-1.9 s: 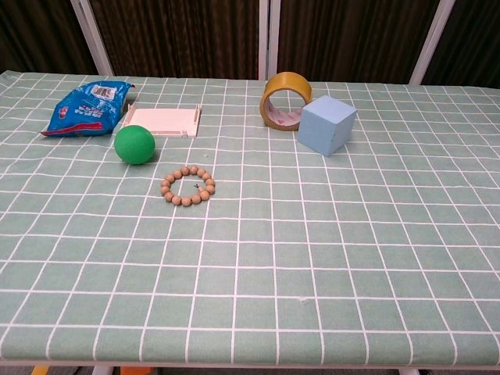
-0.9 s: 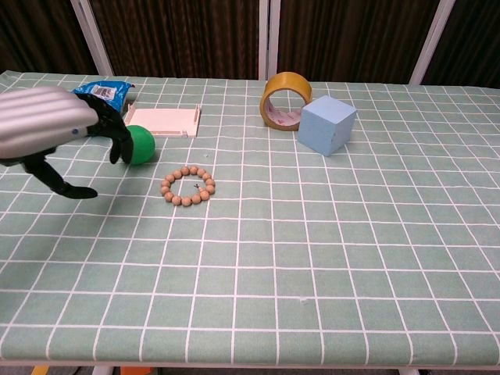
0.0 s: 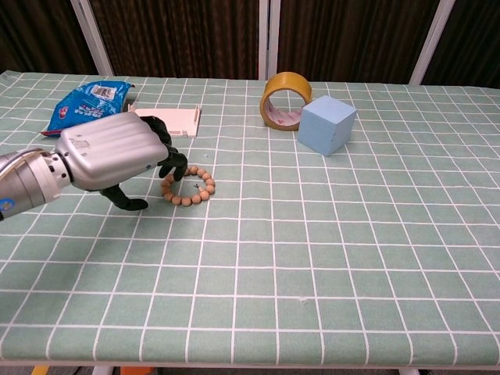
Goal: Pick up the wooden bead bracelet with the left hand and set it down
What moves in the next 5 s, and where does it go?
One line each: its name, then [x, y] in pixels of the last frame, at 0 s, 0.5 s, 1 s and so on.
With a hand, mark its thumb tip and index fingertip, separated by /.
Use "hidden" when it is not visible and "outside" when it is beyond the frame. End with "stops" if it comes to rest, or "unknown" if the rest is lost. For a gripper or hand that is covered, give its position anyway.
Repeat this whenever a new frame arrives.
wooden bead bracelet: [187, 186] [187, 186] [187, 186] [177, 187] [171, 181] [168, 156] [162, 125] [147, 96] [136, 80] [122, 82] [117, 89]
left robot hand: [146, 205]/[177, 179] [159, 209]/[187, 186] [167, 206]/[184, 195] [170, 198]/[180, 187] [171, 178]/[175, 167] [165, 141]/[164, 127] [138, 82]/[154, 100] [110, 45]/[143, 74] [92, 30]/[128, 59] [81, 30]/[113, 62] [90, 43]/[108, 69]

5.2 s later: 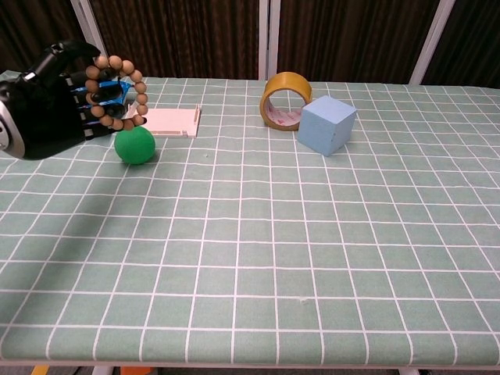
wooden bead bracelet: [116, 93] [122, 98] [127, 93] [132, 90] [138, 93] [137, 95] [136, 94] [135, 93] [133, 92] [138, 90] [137, 84]
left robot hand: [99, 52]/[108, 73] [109, 59]/[114, 77] [106, 60]/[125, 74] [98, 65]/[138, 70] [126, 76]/[145, 74] [124, 71]/[144, 75] [121, 71]/[142, 75] [122, 77]/[140, 75] [123, 80]/[142, 73] [119, 83]/[152, 70] [103, 82]/[159, 62]

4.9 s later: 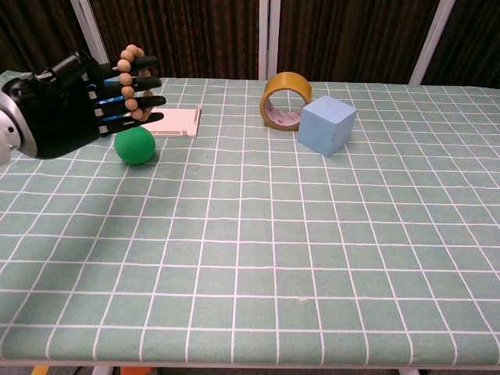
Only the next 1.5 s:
wooden bead bracelet: [136, 83] [145, 97] [157, 154] [142, 211]
left robot hand: [102, 84]/[157, 60] [115, 88]/[165, 81] [138, 117]/[160, 121] [100, 84]/[116, 74]

